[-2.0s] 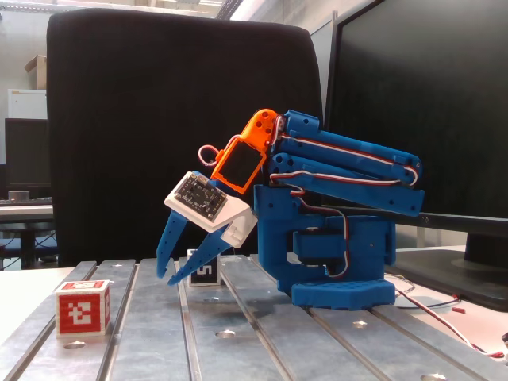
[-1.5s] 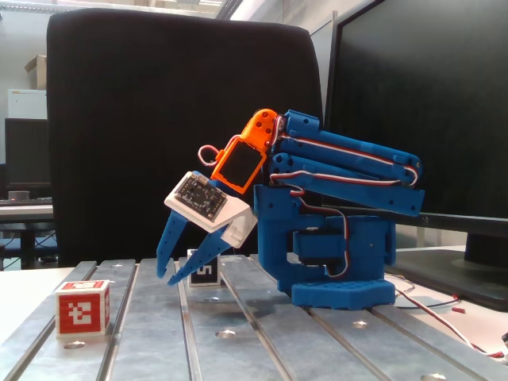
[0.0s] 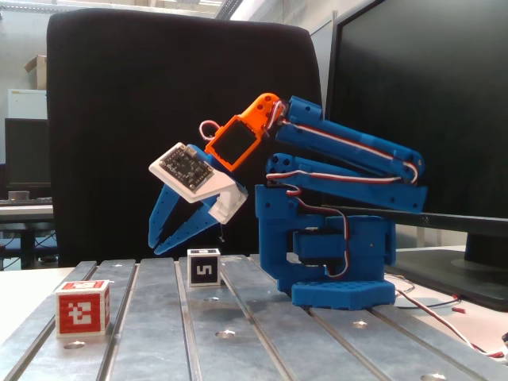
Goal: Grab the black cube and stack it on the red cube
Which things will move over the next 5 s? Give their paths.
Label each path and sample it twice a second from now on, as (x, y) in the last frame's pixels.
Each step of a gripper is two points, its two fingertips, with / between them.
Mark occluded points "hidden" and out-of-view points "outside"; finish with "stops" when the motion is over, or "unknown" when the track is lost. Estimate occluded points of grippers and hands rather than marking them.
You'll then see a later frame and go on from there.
gripper: (150, 248)/(150, 248) (154, 227)/(153, 227) (161, 227)/(161, 227) (178, 222)/(178, 222) (198, 233)/(198, 233) (198, 242)/(199, 239) (195, 247)/(196, 241) (197, 253)/(198, 247) (198, 264)/(198, 257) (203, 283)/(203, 274) (204, 282)/(203, 273)

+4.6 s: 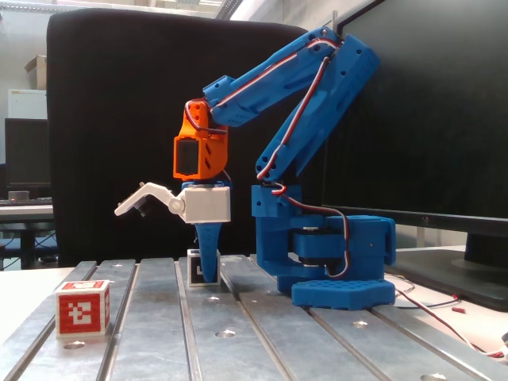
black cube: (204, 268) (204, 268) (204, 268) (203, 268) (200, 260) (188, 243) (169, 228) (141, 228) (107, 238) (87, 246) (79, 248)
gripper: (202, 283)/(202, 274) (205, 282)/(204, 273) (205, 282)/(204, 274) (205, 282)/(204, 277) (201, 278)/(200, 273) (192, 251)/(192, 247) (171, 240)/(173, 237) (135, 251)/(138, 247) (92, 255)/(98, 251) (81, 265)/(89, 260) (70, 266)/(78, 262)

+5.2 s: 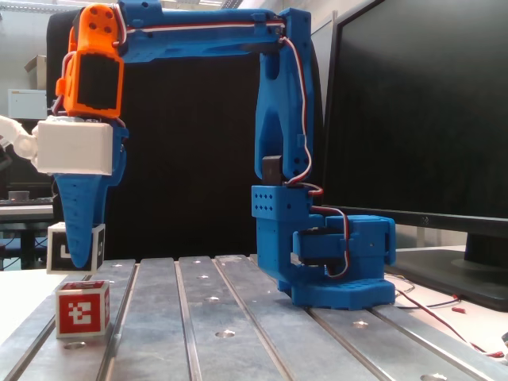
black cube: (75, 248) (79, 254) (83, 259) stops
gripper: (70, 269)/(79, 264) (76, 273)/(84, 268) (81, 284)/(89, 277) (78, 284)/(86, 278) (78, 284)/(86, 278) (77, 284)/(90, 274) (79, 284)/(93, 272) (87, 250)/(101, 244) (86, 189)/(100, 192) (72, 183)/(67, 182) (60, 180)/(15, 166)

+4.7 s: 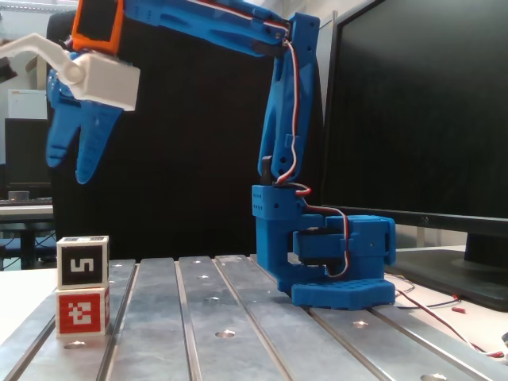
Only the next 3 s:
gripper: (65, 182)/(44, 175) (54, 178)/outside (60, 179)/(28, 163) (92, 203)/(74, 190) (113, 217)/(98, 204) (116, 227)/(104, 211) (138, 269)/(123, 256)

